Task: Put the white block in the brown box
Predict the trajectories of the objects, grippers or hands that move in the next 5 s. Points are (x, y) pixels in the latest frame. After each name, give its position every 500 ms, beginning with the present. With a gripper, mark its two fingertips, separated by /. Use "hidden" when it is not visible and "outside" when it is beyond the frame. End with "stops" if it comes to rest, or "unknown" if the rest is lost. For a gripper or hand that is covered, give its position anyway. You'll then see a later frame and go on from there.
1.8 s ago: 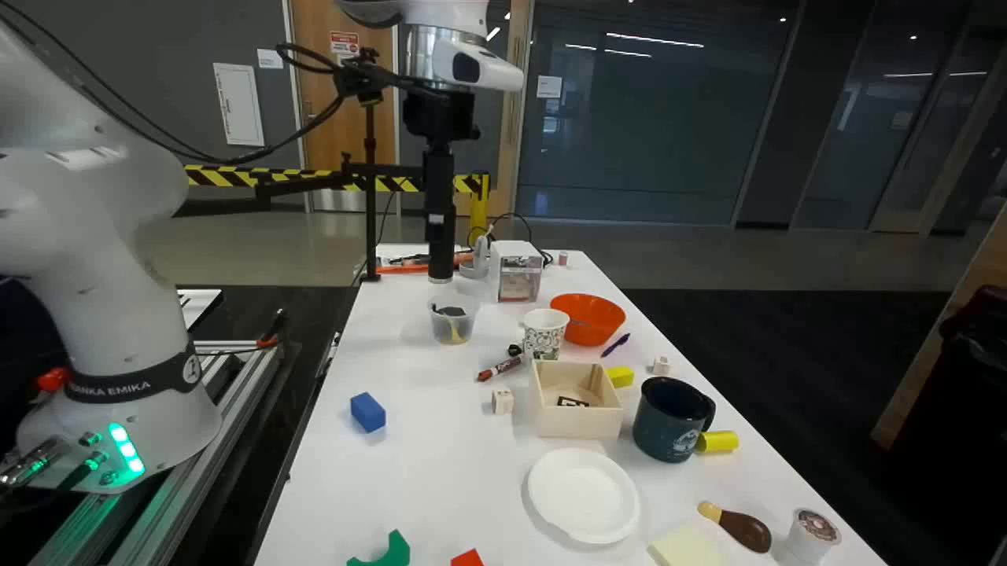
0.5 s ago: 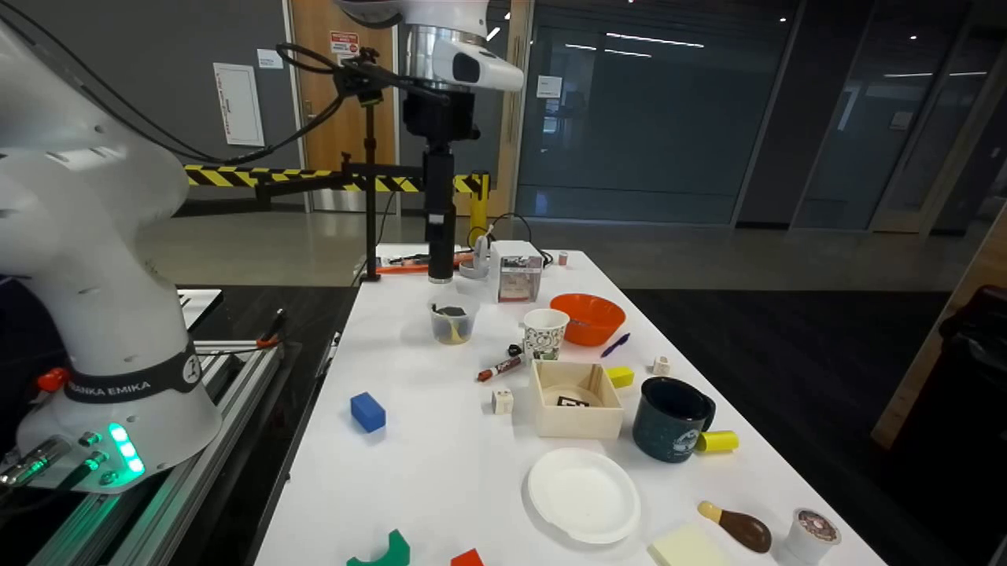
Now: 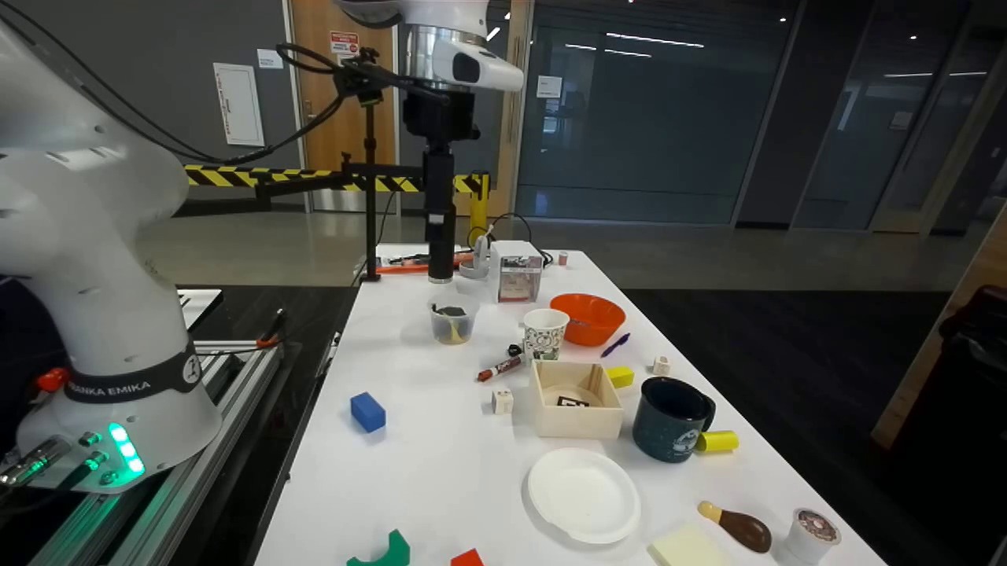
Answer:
gripper: (435, 242)/(433, 221) (435, 242)/(433, 221) (435, 242)/(433, 221) (435, 242)/(433, 221) (435, 242)/(433, 221) (441, 245)/(439, 224) (465, 247)/(458, 228) (486, 246)/(475, 228) (505, 244)/(491, 227) (522, 246)/(505, 230) (538, 245)/(521, 230)

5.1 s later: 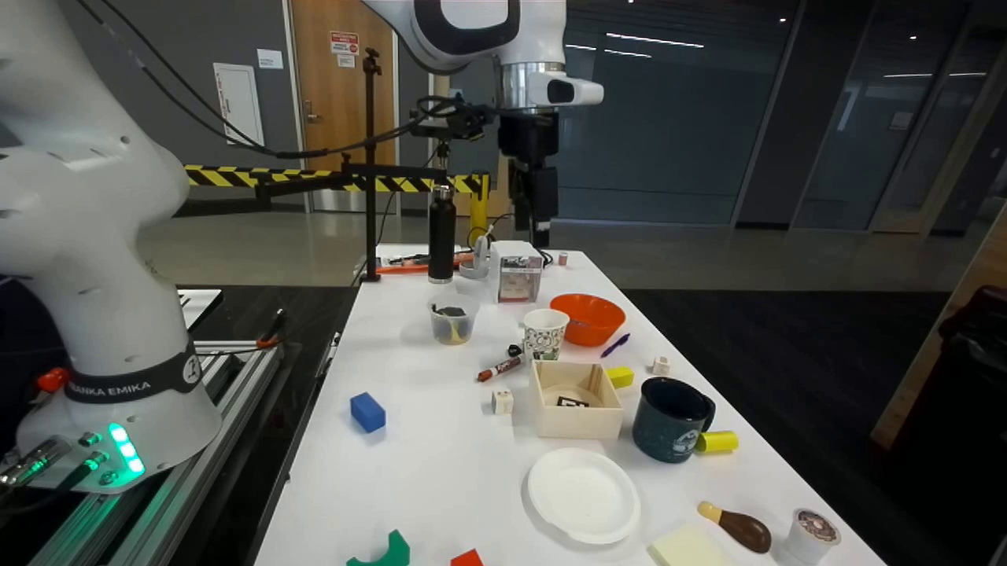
gripper: (542, 247)/(526, 232) (547, 249)/(533, 234) (540, 247)/(529, 232) (534, 257)/(523, 242) (515, 290)/(504, 271) (479, 313)/(472, 292) (449, 332)/(445, 308) (456, 338)/(456, 312) (462, 339)/(461, 313) (468, 355)/(467, 327) (479, 364)/(477, 335)

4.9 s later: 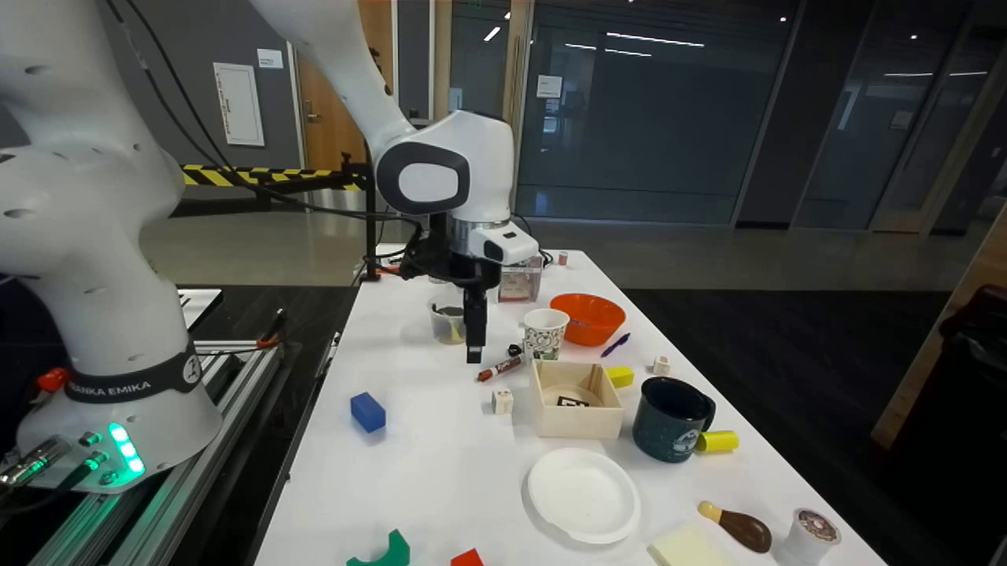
gripper: (475, 362)/(473, 334) (492, 372)/(489, 343) (505, 386)/(501, 356) (507, 386)/(502, 357) (492, 390)/(488, 361) (489, 400)/(485, 370) (492, 409)/(487, 378) (501, 408)/(496, 377) (501, 411)/(496, 380) (501, 413)/(498, 393) (506, 410)/(504, 399)

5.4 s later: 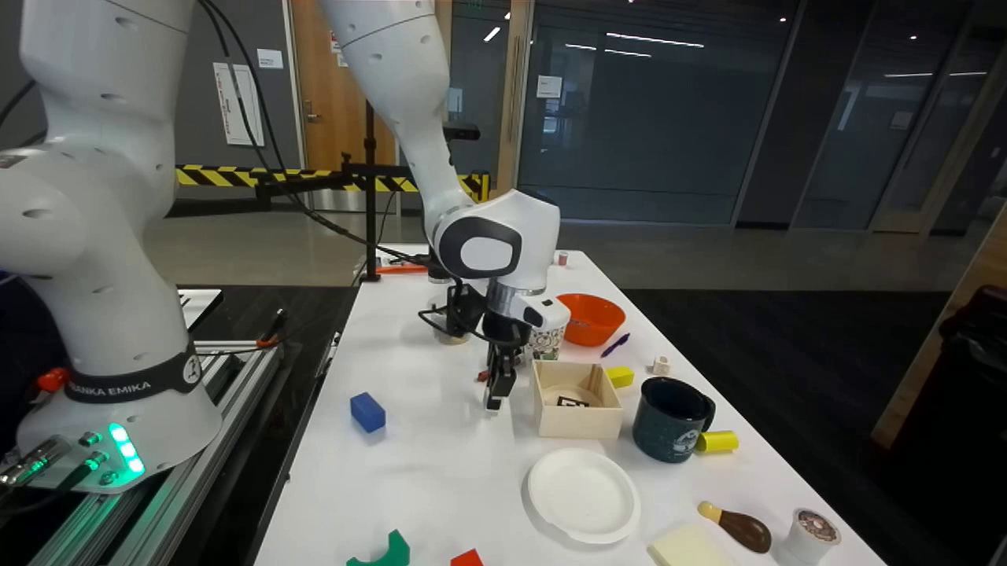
white block: (493, 396) (497, 378) (511, 368) (535, 358) (559, 360) (575, 370) (578, 378) (579, 383) (572, 391) (565, 398) (564, 400)
gripper: (494, 408)/(492, 397) (499, 389)/(497, 378) (514, 379)/(511, 368) (539, 369)/(536, 358) (565, 370)/(560, 360) (579, 380)/(574, 370) (583, 390)/(577, 379) (583, 394)/(578, 383) (574, 402)/(569, 391) (569, 407)/(564, 395) (572, 413)/(560, 386)

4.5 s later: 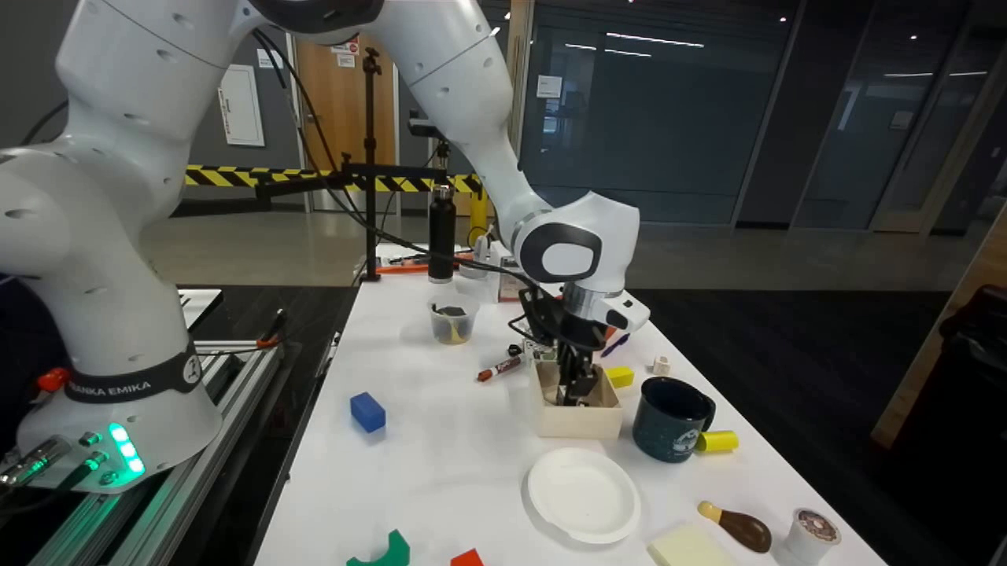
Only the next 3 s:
gripper: (569, 407)/(564, 395) (571, 413)/(560, 386) (576, 403)/(562, 373) (573, 370)/(560, 342) (531, 341)/(522, 314) (474, 323)/(471, 296) (442, 309)/(440, 282)

